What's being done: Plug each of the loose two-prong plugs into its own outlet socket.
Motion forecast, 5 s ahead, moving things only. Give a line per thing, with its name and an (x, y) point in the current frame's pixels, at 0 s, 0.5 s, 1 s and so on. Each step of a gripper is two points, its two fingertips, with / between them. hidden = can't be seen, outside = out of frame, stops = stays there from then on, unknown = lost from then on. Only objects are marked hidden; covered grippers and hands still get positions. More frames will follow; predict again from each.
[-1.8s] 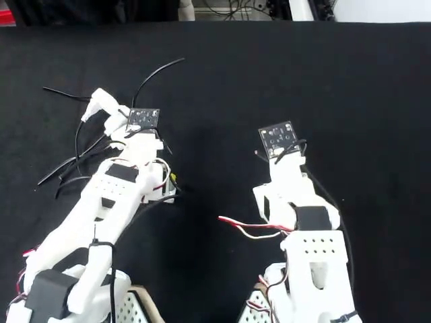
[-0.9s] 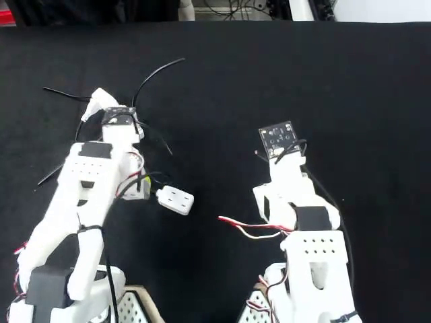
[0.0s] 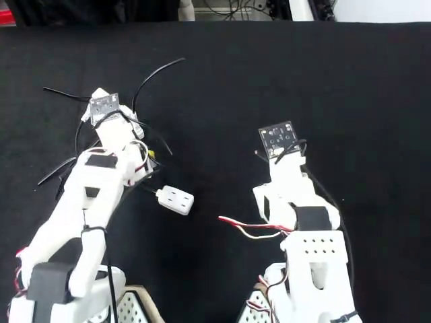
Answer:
left gripper: (151, 155)/(136, 155) (152, 156)/(137, 157) (141, 172)/(126, 171) (130, 188)/(115, 186) (120, 199)/(107, 197) (111, 207)/(99, 206) (102, 215)/(92, 215) stops
right gripper: (272, 190)/(284, 187) (272, 190)/(284, 187) (271, 191)/(284, 188) (271, 191)/(283, 189) (253, 190)/(264, 186) (222, 188)/(233, 182) (192, 185)/(201, 178) stops

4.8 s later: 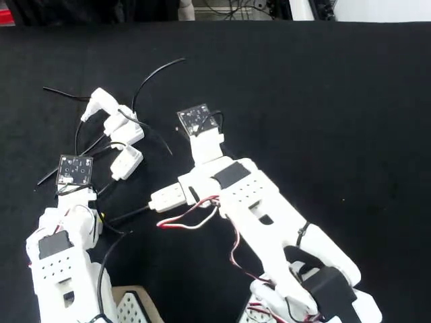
white two-prong plug with black cord: hidden hidden hidden hidden hidden hidden hidden hidden (166, 181) (163, 193) (166, 194)
left gripper: (102, 215)/(92, 215) (102, 215)/(92, 215) (102, 215)/(92, 215) (104, 215)/(92, 214) (107, 214)/(94, 212) (110, 213)/(96, 211) (122, 195)/(103, 194) (135, 178)/(110, 178) (146, 168)/(119, 166) (153, 168)/(129, 161) (159, 170)/(132, 165)
right gripper: (195, 188)/(205, 181) (188, 186)/(197, 179) (185, 189)/(194, 182) (181, 191)/(191, 184) (177, 192)/(186, 184) (173, 192)/(181, 184) (168, 187)/(176, 179) (163, 182)/(172, 173) (160, 184)/(169, 176) (159, 198)/(167, 189) (162, 198)/(170, 189)

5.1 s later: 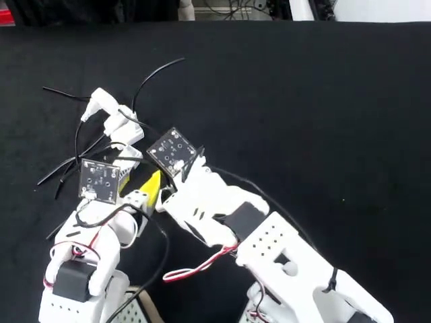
white outlet socket with black cord: (169, 197) (169, 197) (169, 197) (169, 197) (169, 197) (176, 191) (184, 183) (186, 180) (186, 180) hidden (186, 180)
white two-prong plug with black cord: (167, 193) (174, 191) hidden hidden hidden hidden hidden hidden (193, 173) hidden (202, 176)
left gripper: (160, 170)/(132, 166) (94, 173)/(71, 176) (118, 176)/(97, 176) (142, 186)/(124, 182) (169, 206)/(155, 196) (187, 197)/(173, 186) (192, 179)/(175, 172) (178, 166)/(161, 162) (160, 176)/(142, 170) (140, 181)/(125, 175) (139, 186)/(124, 181)
right gripper: (162, 197)/(171, 188) (168, 195)/(177, 186) (213, 173)/(224, 167) (242, 160)/(255, 156) (249, 160)/(261, 157) (264, 155)/(276, 152) (257, 156)/(269, 153) (224, 166)/(234, 159) (189, 180)/(197, 170) (192, 188)/(197, 177) (199, 181)/(205, 171)

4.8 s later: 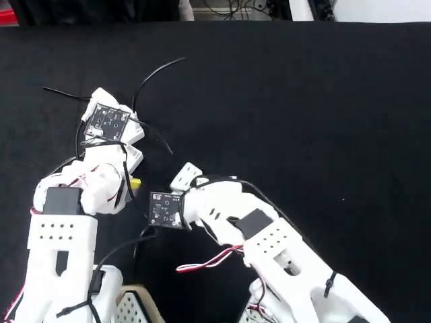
white two-prong plug with black cord: (201, 183) (203, 165) (201, 159) (196, 160) (188, 172) (189, 177) (196, 172) (199, 171) (195, 172) stops
left gripper: (140, 182)/(125, 176) (138, 193)/(123, 189) (124, 216)/(110, 213) (122, 222)/(107, 220) (122, 223)/(108, 221) (122, 223)/(108, 221) (122, 223)/(108, 221) (122, 223)/(108, 221) (122, 221)/(108, 219) (113, 220)/(104, 219) (105, 222)/(100, 221)
right gripper: (201, 190)/(203, 178) (197, 167)/(207, 160) (193, 159)/(205, 154) (189, 162)/(200, 155) (182, 175)/(192, 167) (183, 181)/(193, 172) (191, 176)/(200, 168) (193, 174)/(203, 166) (191, 180)/(204, 166) (211, 194)/(229, 185) (228, 186)/(237, 182)

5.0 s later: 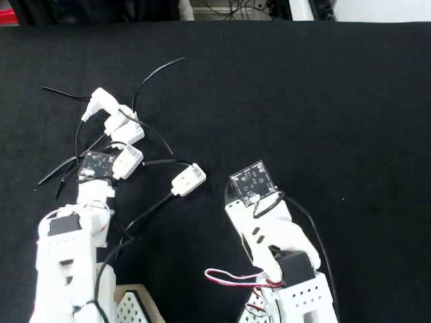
right gripper: (228, 186)/(237, 182) (236, 201)/(244, 198) (245, 217)/(251, 214) stops

